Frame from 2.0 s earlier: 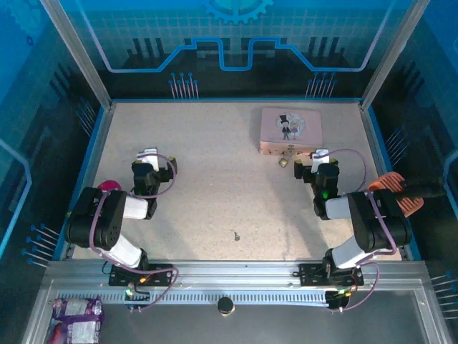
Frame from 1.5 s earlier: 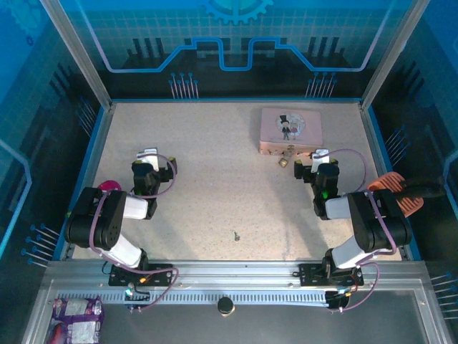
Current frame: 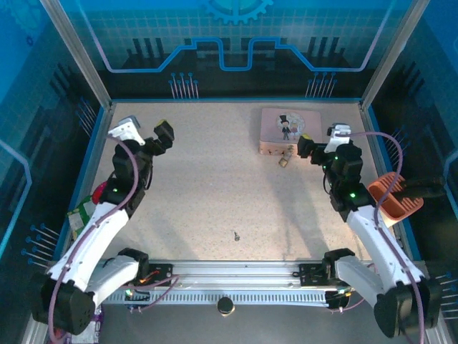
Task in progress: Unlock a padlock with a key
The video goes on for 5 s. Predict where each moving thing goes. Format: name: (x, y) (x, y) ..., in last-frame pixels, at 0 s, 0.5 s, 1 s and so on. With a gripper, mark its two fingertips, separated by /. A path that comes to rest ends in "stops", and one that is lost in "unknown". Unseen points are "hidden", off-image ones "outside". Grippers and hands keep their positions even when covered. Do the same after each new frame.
robot's left gripper: (136, 132)/(161, 122) (160, 160)/(181, 151) (154, 175)/(178, 170) (145, 178)/(170, 172) (146, 182)/(171, 176) (147, 183)/(172, 177) (147, 181)/(172, 175) (151, 179)/(176, 174) (159, 178)/(183, 172) (172, 181)/(194, 175) (216, 168)/(230, 170)
robot's right gripper: (308, 135)/(336, 139) (298, 153)/(323, 157) (244, 207)/(266, 204) (236, 235)/(252, 234) (232, 236)/(242, 236) (234, 237)/(242, 237) (236, 237)/(241, 236) (239, 235)/(240, 235) (243, 230)/(244, 230) (248, 221)/(248, 221) (272, 190)/(272, 190)

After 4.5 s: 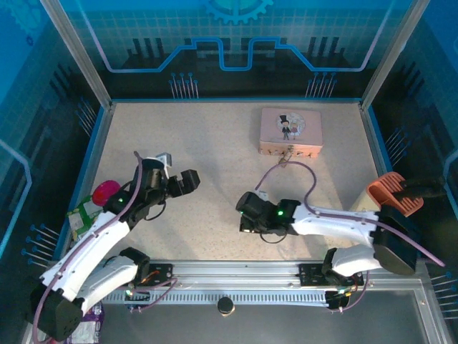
small metal key: hidden hidden hidden (264, 180) (263, 180) (261, 180) (260, 180) (259, 179) (256, 174) (250, 161) (239, 180)
robot's left gripper: (172, 181)/(195, 175) (216, 168)/(230, 170) (254, 177)/(258, 185) (262, 179)/(265, 188) (263, 183)/(264, 188) (260, 178)/(262, 184) (259, 179)/(260, 184) (259, 179)/(260, 182) (255, 175)/(255, 176) (246, 160)/(246, 160) (233, 184)/(233, 184)
robot's right gripper: (248, 221)/(248, 221) (272, 189)/(273, 190) (278, 174)/(278, 174) (270, 176)/(270, 176) (266, 176)/(266, 176) (265, 176)/(266, 176) (264, 176)/(264, 176) (263, 176)/(263, 176) (265, 173)/(267, 175) (273, 168)/(285, 171) (249, 186)/(258, 180)

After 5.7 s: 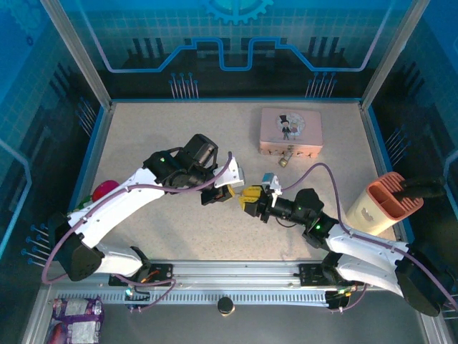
small metal key: (238, 193) (237, 195) (239, 194) (257, 184) (291, 174) (317, 178) (328, 182) (331, 184) (329, 184) (324, 184) (307, 183)
pink tin box: (291, 132) (291, 132) (291, 132) (291, 132) (291, 132) (291, 132) (291, 132) (291, 132) (286, 132) (272, 134) (240, 144)
robot's left gripper: (232, 194)/(232, 194) (232, 195)/(232, 195) (232, 195)/(232, 195) (228, 167)/(232, 174) (238, 147)/(250, 150) (272, 156)/(284, 160) (279, 154)/(291, 158) (281, 156)/(293, 160) (284, 156)/(290, 158) (259, 156)/(265, 157) (216, 162)/(222, 162)
robot's right gripper: (240, 196)/(243, 190) (240, 195)/(241, 193) (242, 194)/(242, 194) (259, 181)/(259, 181) (296, 176)/(297, 176) (323, 180)/(323, 180) (335, 187)/(336, 187) (335, 188)/(336, 188) (335, 188)/(335, 188) (330, 188)/(330, 188) (311, 186)/(311, 186)

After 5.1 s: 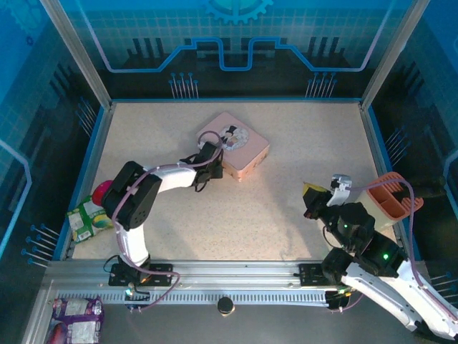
small metal key: (304, 183) (302, 182) (300, 182) (296, 182) (293, 182) (291, 182) (289, 182) (288, 184) (282, 190) (270, 198) (258, 203)
pink tin box: (233, 145) (234, 150) (234, 155) stops
robot's left gripper: (211, 166)/(217, 166) (224, 187)/(230, 188) (230, 188)/(241, 190) (217, 189)/(229, 191) (223, 187)/(233, 188) (227, 187)/(235, 187) (235, 186)/(239, 186) (237, 186)/(238, 187) (238, 186)/(238, 186) stops
robot's right gripper: (309, 185)/(309, 185) (306, 185)/(307, 185) (306, 185)/(306, 185) (303, 186)/(303, 186) (295, 185)/(296, 185) (294, 184)/(295, 184) (294, 185)/(294, 186) (293, 187)/(293, 187) (287, 190)/(287, 191) (273, 199)/(273, 199) (260, 205)/(260, 205)

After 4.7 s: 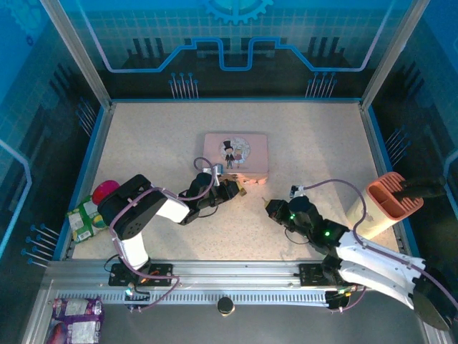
small metal key: (265, 201) (253, 204) (247, 205) (243, 204) (242, 199) (244, 201) (243, 202) stops
brass padlock: (241, 189) (241, 189) (239, 188) (237, 188) (236, 188) (235, 189) (232, 191) hidden hidden hidden hidden
robot's left gripper: (240, 184)/(240, 184) (240, 184)/(240, 184) (237, 183)/(238, 183) (235, 182)/(236, 182) (234, 181)/(234, 181) (233, 185)/(233, 185) (228, 187)/(229, 186) (225, 188)/(232, 186) (228, 187)/(236, 186) (231, 186)/(235, 185) (233, 186)/(235, 185)
robot's right gripper: (269, 203)/(269, 203) (256, 206)/(256, 206) (249, 205)/(249, 206) (246, 205)/(246, 205) (246, 201)/(246, 201) (249, 204)/(249, 205) (246, 204)/(246, 204) stops

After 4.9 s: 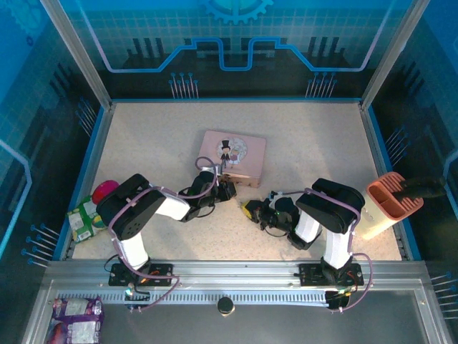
small metal key: (240, 202) (238, 201) (238, 200) (238, 198) (239, 195) stops
robot's right gripper: (244, 205)/(244, 205) (242, 204)/(242, 204) (241, 203)/(241, 203) (241, 201)/(241, 201) (242, 197)/(242, 197) stops

